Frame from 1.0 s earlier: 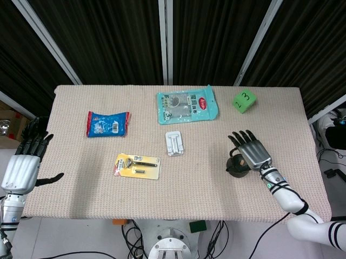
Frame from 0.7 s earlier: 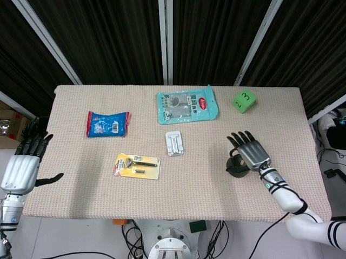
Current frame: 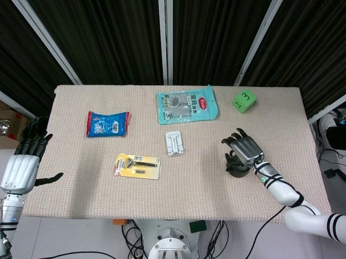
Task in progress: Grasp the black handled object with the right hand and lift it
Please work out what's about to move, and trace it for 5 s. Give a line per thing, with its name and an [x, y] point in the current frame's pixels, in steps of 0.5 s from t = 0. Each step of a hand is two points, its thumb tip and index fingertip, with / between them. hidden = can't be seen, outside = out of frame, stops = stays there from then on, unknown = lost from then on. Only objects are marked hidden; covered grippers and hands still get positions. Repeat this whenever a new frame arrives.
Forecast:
black teapot with handle: [238, 164] [238, 164] [238, 164] [238, 164] [238, 165] [237, 165] [237, 165] [236, 163] [235, 159] stops
right robot hand: [227, 155]/[222, 142] [225, 154]/[226, 152] [226, 158]/[231, 155] [225, 166]/[233, 158] [225, 168]/[235, 160] [227, 170]/[236, 160] [226, 170]/[236, 161] [224, 167]/[236, 160] [222, 163]/[233, 156] [221, 159]/[232, 154] [223, 152]/[232, 152]

